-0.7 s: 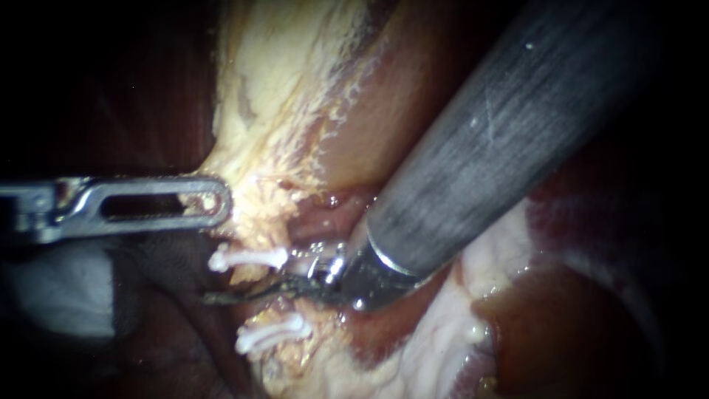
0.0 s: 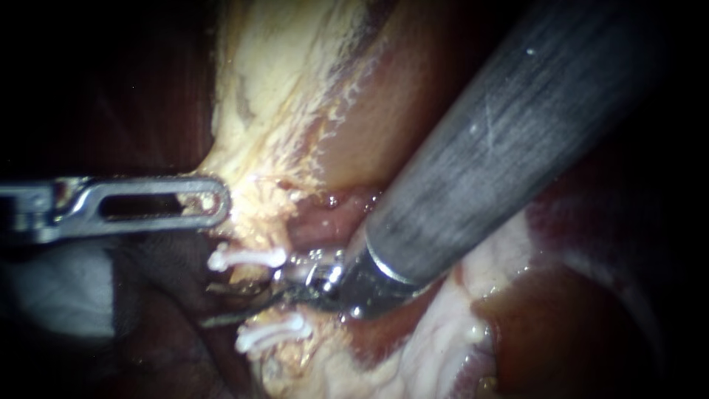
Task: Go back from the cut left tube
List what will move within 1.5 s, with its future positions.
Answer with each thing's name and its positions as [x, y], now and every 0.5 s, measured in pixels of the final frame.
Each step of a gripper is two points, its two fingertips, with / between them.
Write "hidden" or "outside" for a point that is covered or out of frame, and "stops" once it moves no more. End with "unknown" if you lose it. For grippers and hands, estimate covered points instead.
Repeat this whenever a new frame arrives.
pale yellow gallbladder: [281, 109] [281, 109] [295, 108] [308, 107]
left gripper: [229, 203]/[223, 193] [226, 201]/[219, 191] [248, 200]/[241, 190] [269, 199]/[263, 190]
right gripper: [207, 287]/[201, 324] [241, 336]/[267, 379] [318, 287]/[339, 343] [395, 239]/[411, 308]

